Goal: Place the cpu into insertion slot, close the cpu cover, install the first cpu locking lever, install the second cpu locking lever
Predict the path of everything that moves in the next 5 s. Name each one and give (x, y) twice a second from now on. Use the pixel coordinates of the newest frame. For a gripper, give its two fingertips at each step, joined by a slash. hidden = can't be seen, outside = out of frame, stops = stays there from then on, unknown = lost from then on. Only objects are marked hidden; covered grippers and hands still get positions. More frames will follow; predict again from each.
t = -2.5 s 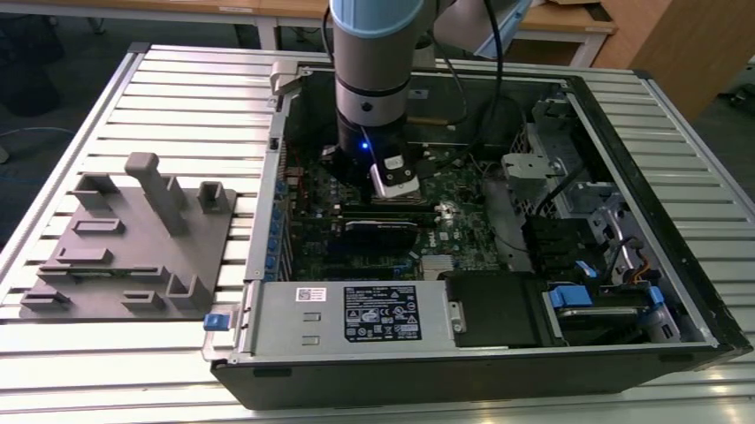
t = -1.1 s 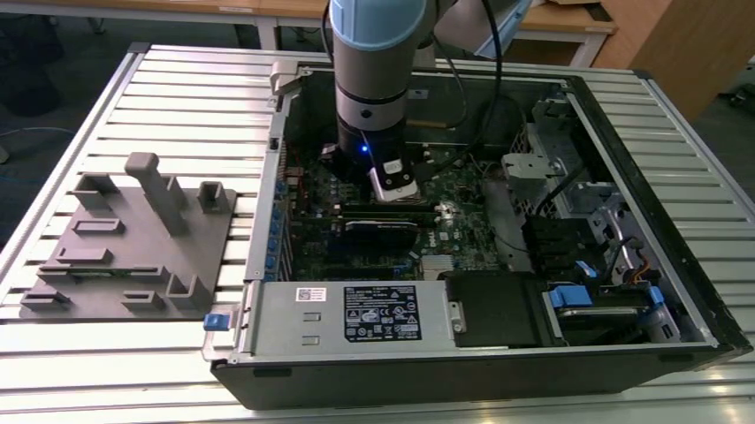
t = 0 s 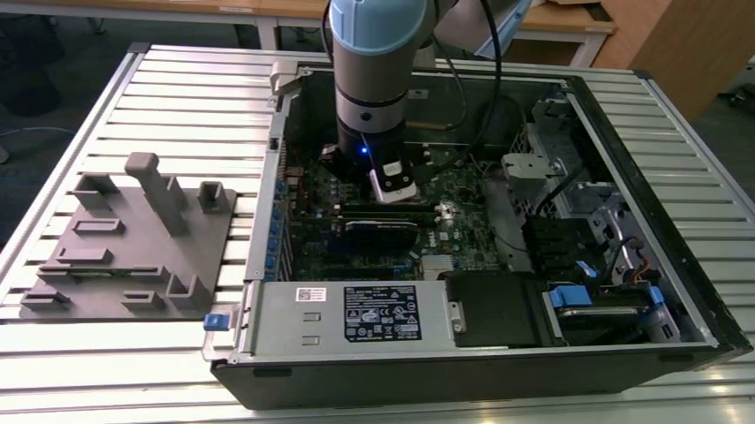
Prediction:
gripper: (368, 200)/(368, 200) (368, 198)/(368, 198) (369, 193)/(369, 193) (369, 188)/(369, 188) (370, 184)/(369, 184) (370, 181)/(370, 181) (373, 181)/(373, 181) (380, 182)/(380, 182) (383, 183)/(383, 183) stops

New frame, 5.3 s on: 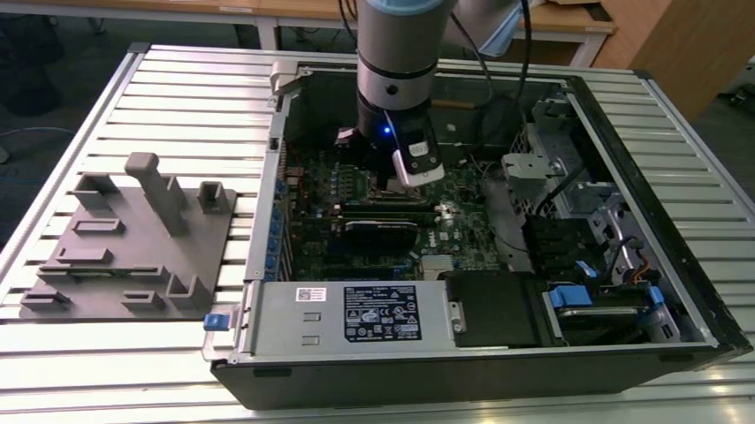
gripper: (384, 190)/(384, 190) (380, 193)/(380, 193) (377, 196)/(376, 196) (376, 199)/(376, 199) (376, 199)/(375, 199) (375, 202)/(375, 202) stops

